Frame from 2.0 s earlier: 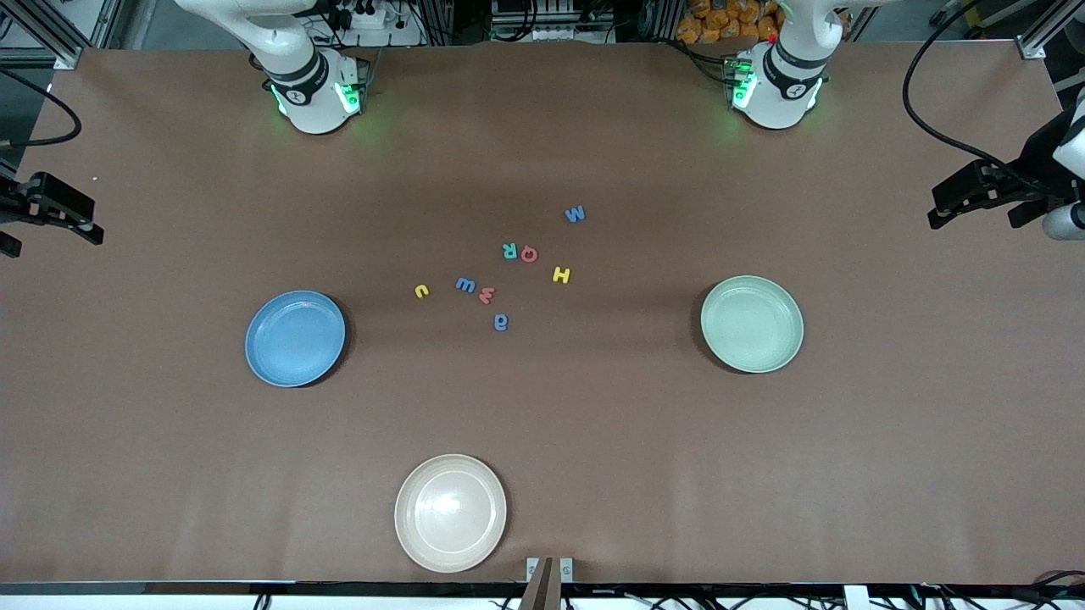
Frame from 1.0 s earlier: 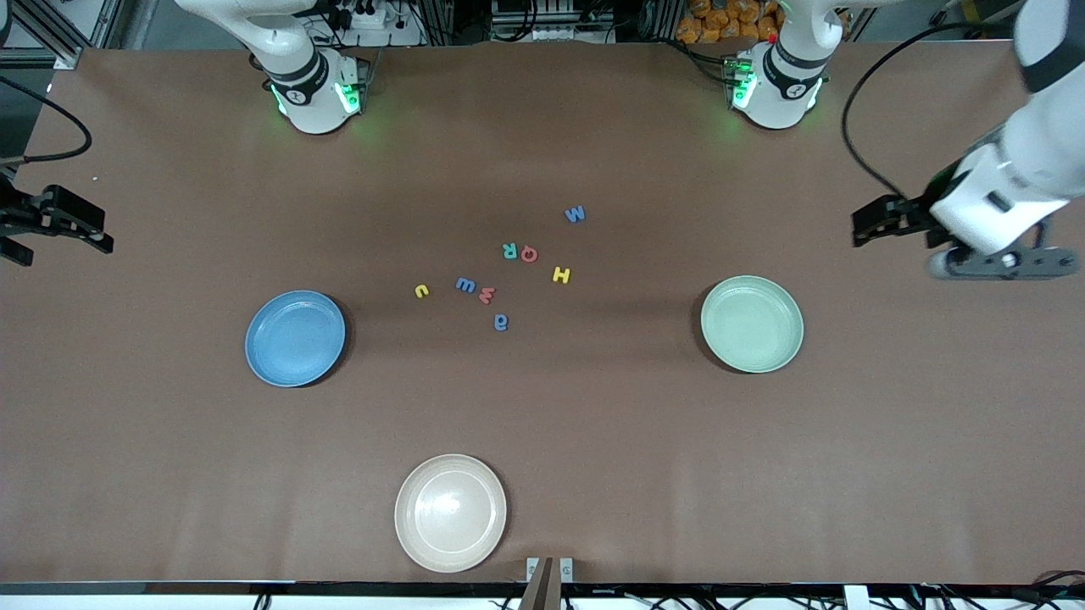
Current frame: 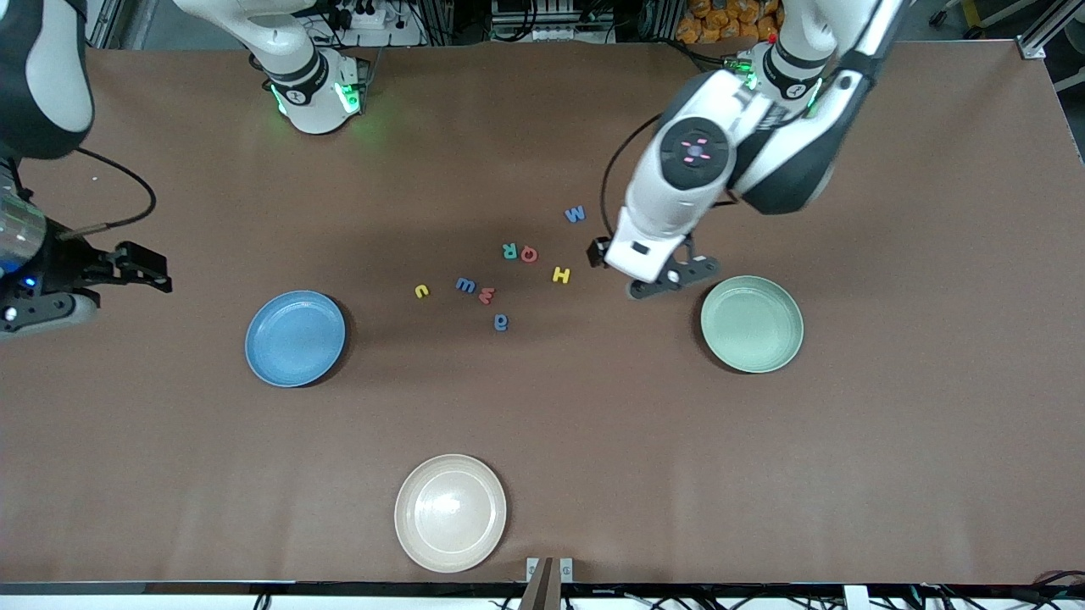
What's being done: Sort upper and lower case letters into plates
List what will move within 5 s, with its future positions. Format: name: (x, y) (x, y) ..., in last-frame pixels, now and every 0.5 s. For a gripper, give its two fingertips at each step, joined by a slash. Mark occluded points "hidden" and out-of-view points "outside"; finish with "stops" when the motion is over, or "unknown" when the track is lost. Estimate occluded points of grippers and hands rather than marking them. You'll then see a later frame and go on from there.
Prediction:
robot's left gripper: (607, 264)/(658, 248) (552, 231)/(590, 208) (558, 224)/(592, 203) (562, 229)/(593, 207) (560, 235)/(588, 214) (560, 233)/(586, 214) (560, 230)/(582, 214) (555, 219)/(576, 204) (559, 222)/(580, 207) stops
robot's right gripper: (102, 301)/(167, 287) (125, 319)/(184, 308) (146, 313)/(202, 301) (169, 328)/(222, 315) (165, 328)/(216, 308) (159, 331)/(205, 305) (195, 338)/(240, 308) (235, 340)/(278, 306) (286, 342)/(325, 304) (299, 342)/(336, 305) (348, 336)/(381, 300)

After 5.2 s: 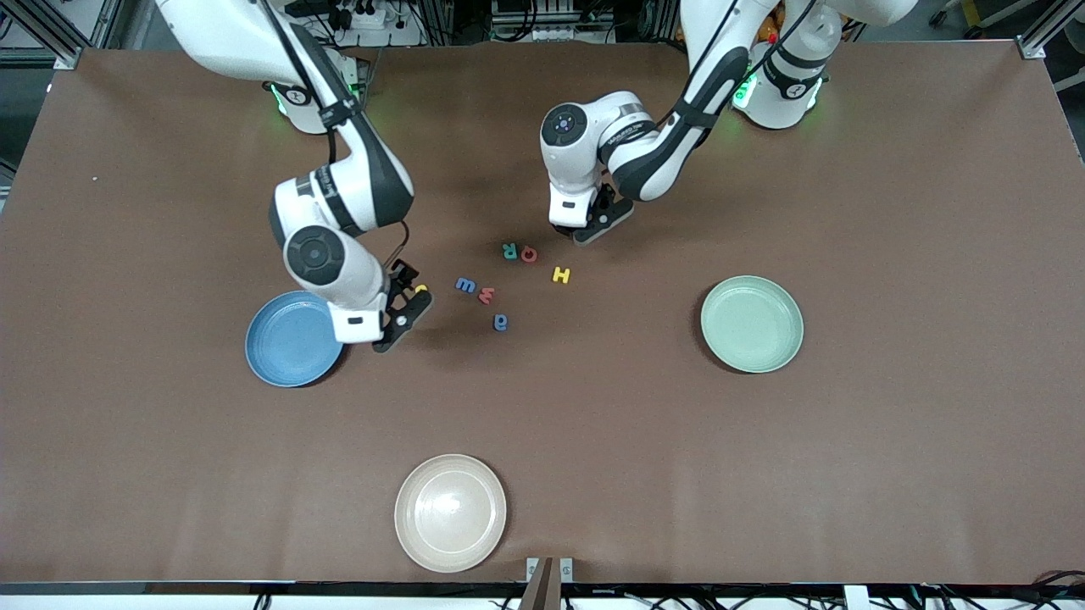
yellow lowercase u: (422, 291) hidden hidden hidden hidden hidden hidden hidden hidden (286, 357) (285, 354)
robot's left gripper: (578, 233)/(593, 223) (632, 267)/(650, 258) (734, 307)/(755, 302) (736, 313)/(770, 304) (719, 311)/(766, 302) (694, 312)/(741, 304) (662, 316)/(707, 302) (606, 312)/(641, 283) (567, 306)/(587, 268) (555, 313)/(568, 273) (551, 308)/(561, 268)
robot's right gripper: (373, 324)/(405, 289) (386, 315)/(418, 283) (402, 298)/(436, 271) (402, 302)/(436, 277) (403, 301)/(437, 278) (407, 300)/(435, 282) (418, 296)/(428, 289) (400, 312)/(411, 306) (328, 349)/(340, 342) (286, 361)/(298, 353) (274, 350)/(289, 340)

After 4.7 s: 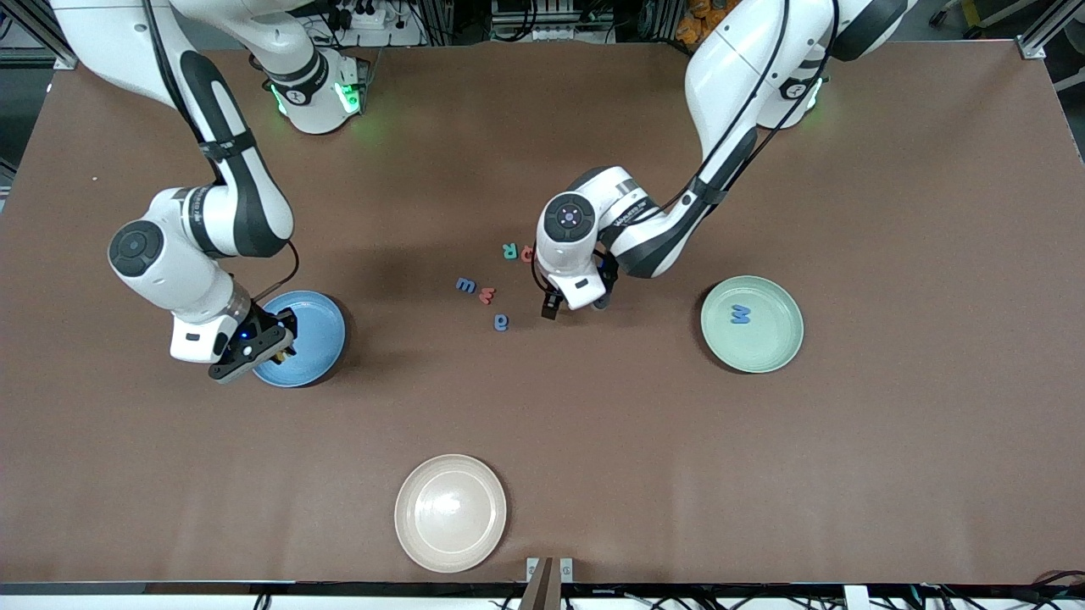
robot's left gripper: (552, 310)/(563, 270) (553, 306)/(562, 267) (556, 303)/(564, 264) (556, 305)/(565, 267) (558, 307)/(565, 270) (556, 308)/(562, 270) (555, 306)/(561, 270) (554, 297)/(557, 280) (555, 296)/(558, 282) (575, 308)/(580, 293) (619, 320)/(626, 306)
robot's right gripper: (279, 360)/(291, 352) (267, 352)/(289, 336) (253, 358)/(293, 330) (250, 365)/(291, 335) (252, 361)/(292, 328) (260, 359)/(299, 326) (262, 359)/(301, 325) (285, 356)/(321, 320) (295, 350)/(331, 314) (357, 334)/(391, 297) (419, 319)/(445, 279)

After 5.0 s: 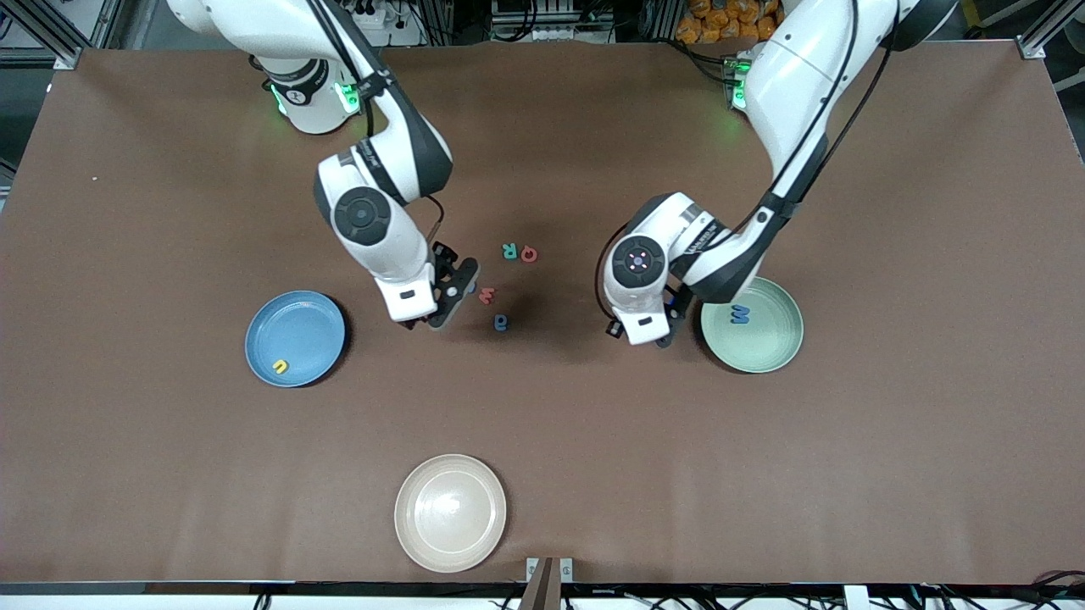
robot's left gripper: (624, 320)/(631, 306) (715, 323)/(727, 311) (727, 320)/(743, 304) (712, 327)/(745, 295) (696, 327)/(728, 295) (677, 323)/(709, 291) (674, 324)/(705, 291) (647, 323)/(675, 288) (574, 292)/(602, 257) (527, 272)/(558, 242) (528, 274)/(555, 243)
robot's right gripper: (423, 318)/(449, 278) (453, 307)/(476, 270) (451, 307)/(471, 272) (456, 306)/(476, 272) (460, 302)/(469, 288) (460, 305)/(470, 293) (404, 348)/(416, 336) (321, 366)/(335, 354) (273, 351)/(287, 338) (261, 356)/(298, 324) (261, 356)/(298, 324)

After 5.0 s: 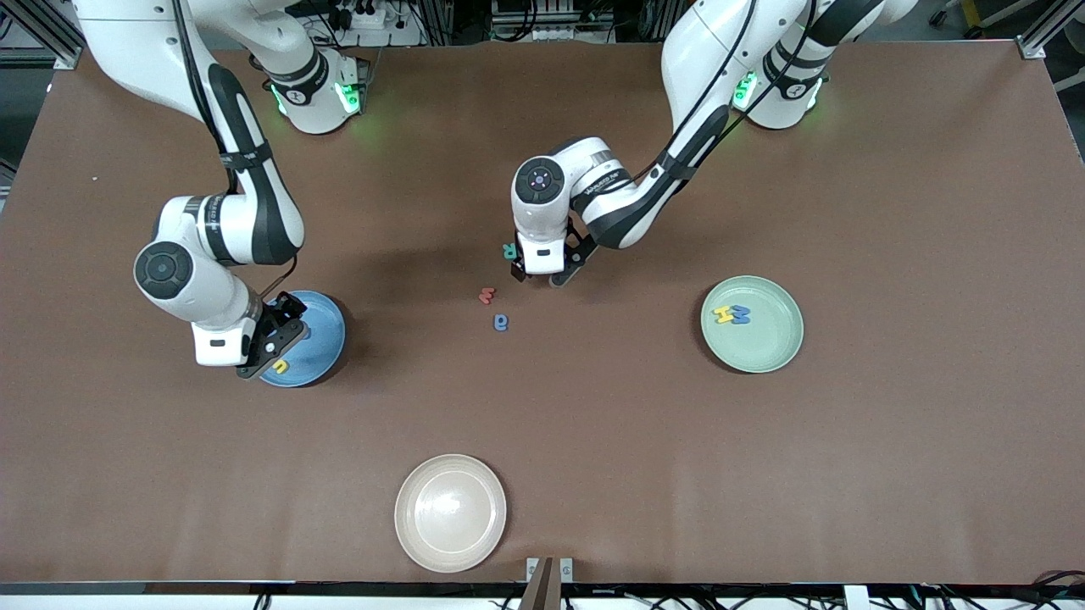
robot's left gripper: (527, 274)/(554, 244) (518, 273)/(541, 240) (521, 274)/(540, 241) (519, 272)/(535, 245) (521, 266)/(529, 253) (538, 290)/(545, 277) (606, 312)/(617, 299) (699, 307)/(713, 297) (772, 312)/(789, 304) (747, 314)/(789, 297) (701, 309)/(742, 287)
robot's right gripper: (261, 356)/(298, 324) (260, 356)/(297, 324) (260, 356)/(297, 324) (260, 356)/(297, 324) (261, 356)/(298, 324) (282, 355)/(318, 322) (358, 337)/(397, 309) (413, 304)/(458, 291) (458, 282)/(502, 283) (469, 284)/(509, 293) (472, 293)/(509, 306)

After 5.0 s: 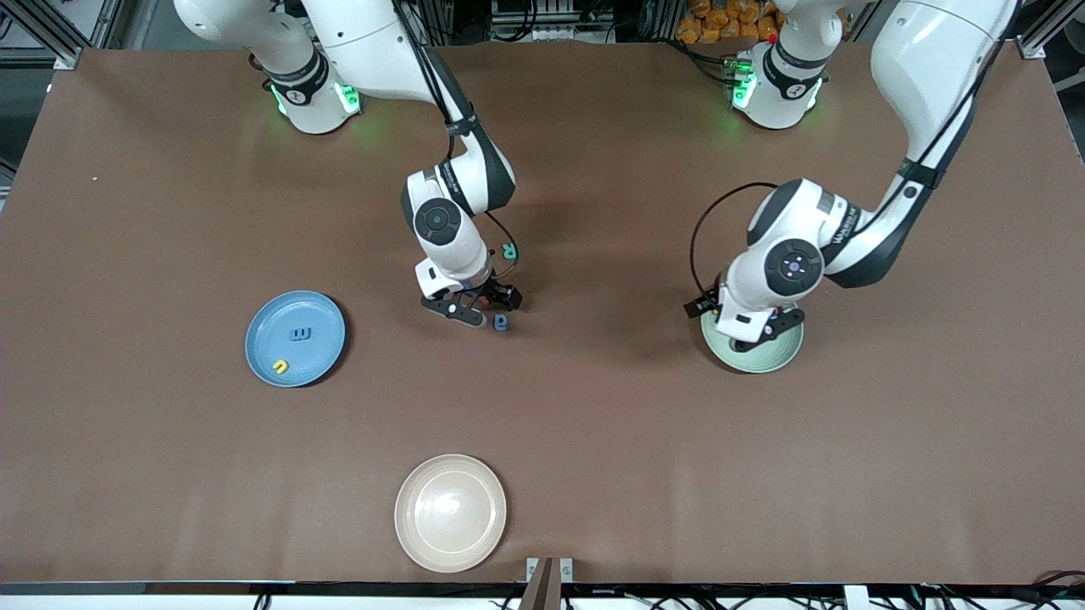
red lowercase w: (487, 295) (487, 295) (486, 295) (484, 297) (483, 297) hidden hidden hidden (318, 344) (329, 349) (329, 349)
robot's left gripper: (697, 308)/(737, 286) (620, 268)/(658, 243) (604, 270)/(642, 245) (588, 272)/(625, 245) (564, 270)/(599, 241) (542, 272)/(573, 242) (515, 274)/(544, 245) (499, 275)/(526, 246) (497, 270)/(523, 240) (499, 266)/(518, 245) (501, 264)/(513, 250)
robot's right gripper: (472, 293)/(509, 306) (472, 287)/(510, 299) (464, 285)/(503, 298) (477, 294)/(492, 298) (478, 295)/(490, 299) (432, 315)/(445, 317) (344, 346)/(357, 345) (288, 335)/(302, 333) (280, 334)/(318, 328) (285, 351)/(332, 342) (310, 352)/(358, 343)

